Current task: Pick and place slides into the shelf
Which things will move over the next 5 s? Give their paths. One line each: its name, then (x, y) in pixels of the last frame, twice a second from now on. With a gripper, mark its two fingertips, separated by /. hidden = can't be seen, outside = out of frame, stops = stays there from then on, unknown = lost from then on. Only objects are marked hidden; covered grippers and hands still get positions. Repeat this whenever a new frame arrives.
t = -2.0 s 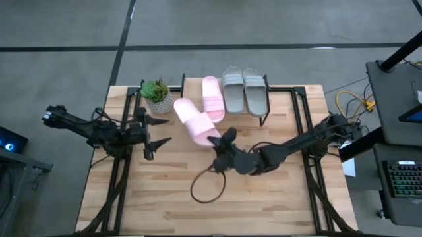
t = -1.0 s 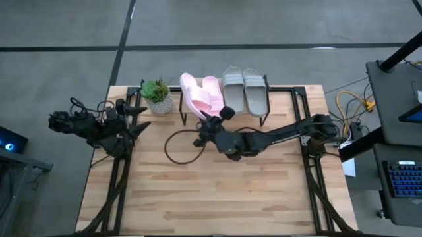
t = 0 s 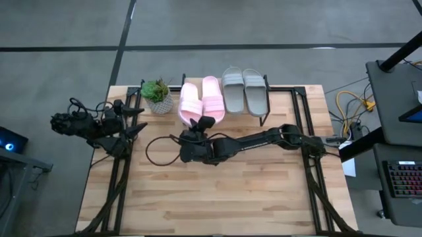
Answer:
robot's left gripper: (144, 110)/(147, 123) (141, 109)/(144, 122) (143, 110)/(145, 123) (143, 111)/(145, 124) (143, 112)/(145, 125) (143, 112)/(145, 125) (144, 113)/(145, 126) (144, 115)/(145, 128) (145, 116)/(145, 129) stops
robot's right gripper: (190, 119)/(191, 119) (193, 116)/(194, 115) (193, 120)/(193, 119) (193, 123)/(194, 121) (193, 127)/(195, 120) (188, 129)/(189, 124) (188, 129)/(188, 126) (178, 133)/(179, 130) (189, 155)/(189, 155) (226, 162)/(226, 162) (217, 139)/(217, 139)

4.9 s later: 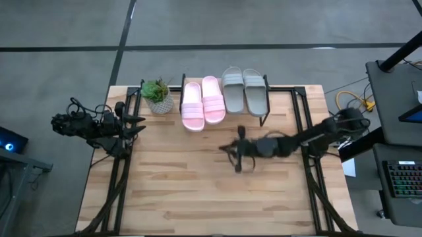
robot's left gripper: (145, 119)/(145, 125) (143, 116)/(144, 122) (147, 119)/(147, 119) (147, 117)/(147, 117) (152, 122)/(152, 122) (161, 132)/(161, 132) (167, 129)/(167, 129) (164, 132)/(164, 132) (165, 135)/(165, 135) stops
robot's right gripper: (218, 149)/(218, 149) (239, 113)/(239, 113) (259, 125)/(259, 125) (264, 129)/(264, 129) (268, 130)/(268, 130) (269, 129)/(269, 129) (269, 128)/(269, 128) (269, 128)/(269, 128) (267, 133)/(267, 133) (266, 141)/(266, 141) (266, 143)/(266, 143)

